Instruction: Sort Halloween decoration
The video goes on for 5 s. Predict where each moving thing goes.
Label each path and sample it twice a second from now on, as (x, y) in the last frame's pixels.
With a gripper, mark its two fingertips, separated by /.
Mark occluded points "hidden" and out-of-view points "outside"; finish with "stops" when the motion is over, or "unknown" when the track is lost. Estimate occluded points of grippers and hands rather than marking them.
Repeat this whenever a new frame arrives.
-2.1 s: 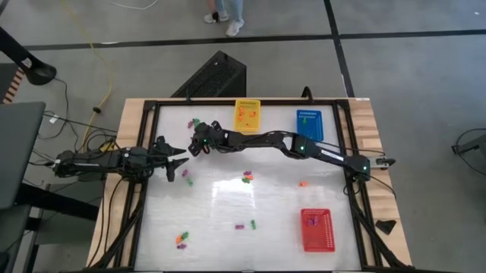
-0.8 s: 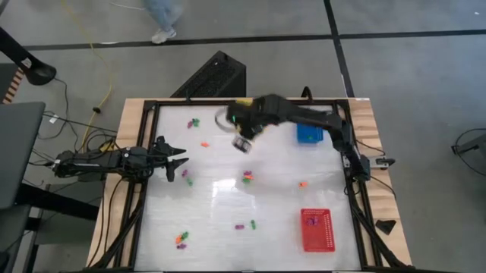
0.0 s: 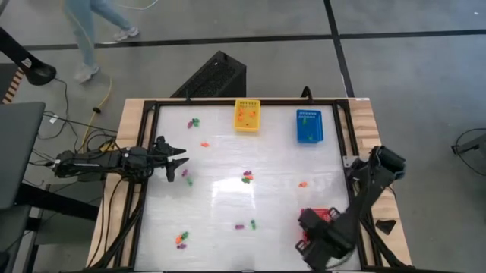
robot's right gripper: (312, 233)/(314, 231) (312, 232)/(320, 226) (284, 213)/(294, 205) (243, 205)/(249, 194) (248, 227)/(253, 218) (251, 226)/(259, 219) (250, 226)/(258, 220) (254, 226)/(257, 224) (261, 187)/(262, 185) (294, 133)/(295, 132) (309, 125)/(312, 122)

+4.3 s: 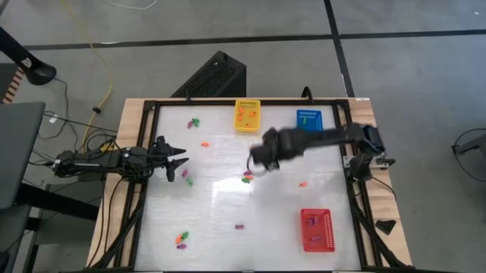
robot's right gripper: (283, 149)/(285, 147) (305, 125)/(307, 124) (309, 125)/(316, 120) (292, 138)/(300, 131) (248, 181)/(253, 171) (243, 179)/(248, 169) (246, 186)/(249, 176) (240, 189)/(242, 179) (249, 184)/(251, 175) (249, 181)/(250, 176) (250, 175)/(250, 173)

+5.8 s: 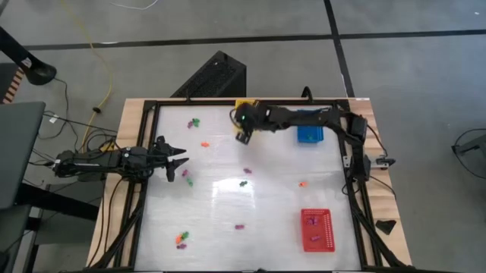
robot's right gripper: (242, 123)/(243, 122) (243, 113)/(244, 111) (229, 140)/(230, 138) (227, 170)/(229, 165) (240, 183)/(243, 174) (234, 206)/(236, 198) (240, 233)/(238, 224) (239, 232)/(238, 224) (250, 225)/(250, 223) (307, 225)/(308, 222) (319, 220)/(322, 216)

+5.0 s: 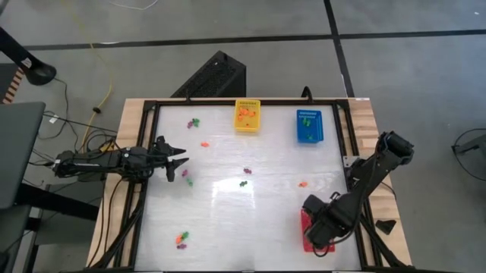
green toy: (190, 182) (190, 182) (190, 182) (190, 182) (190, 182) hidden hidden (190, 174) (191, 174) (194, 174) (201, 173)
robot's right gripper: (319, 220)/(322, 216) (308, 218)/(314, 209) (231, 184)/(236, 173) (189, 167)/(191, 158) (182, 186)/(185, 177) (189, 182)/(192, 175) (187, 187)/(189, 181) (187, 178)/(189, 168) (190, 179)/(193, 168) (191, 176)/(192, 171) (209, 171)/(209, 170)

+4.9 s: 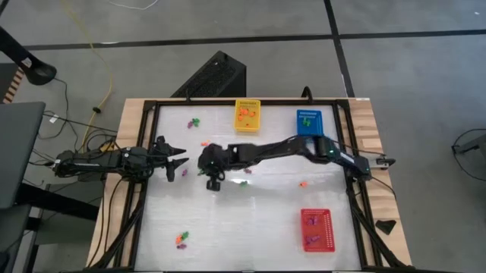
green toy: (201, 173) hidden hidden hidden hidden hidden hidden (313, 130) (313, 130) (313, 130) hidden
robot's right gripper: (202, 173)/(202, 172) (253, 160)/(253, 159) (304, 130)/(305, 129) (307, 122)/(310, 120) (302, 128)/(310, 123) (240, 143)/(246, 138) (202, 152)/(207, 144) (200, 147)/(206, 140) (205, 145)/(208, 142) (204, 156)/(205, 154) (234, 119)/(236, 117)

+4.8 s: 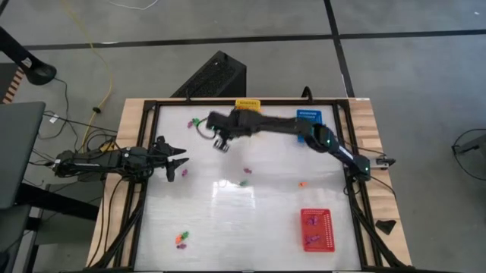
purple toy: (185, 173) (185, 173) (185, 173) (185, 173) (183, 174) (181, 175) (180, 178) (206, 187) hidden hidden hidden
robot's right gripper: (225, 131)/(226, 129) (244, 110)/(248, 107) (227, 122)/(235, 115) (193, 169)/(196, 159) (178, 179)/(179, 169) (184, 177)/(186, 169) (178, 177)/(179, 175) (202, 189)/(202, 186) (262, 216)/(262, 213) (305, 232)/(306, 229) (319, 232)/(321, 229)

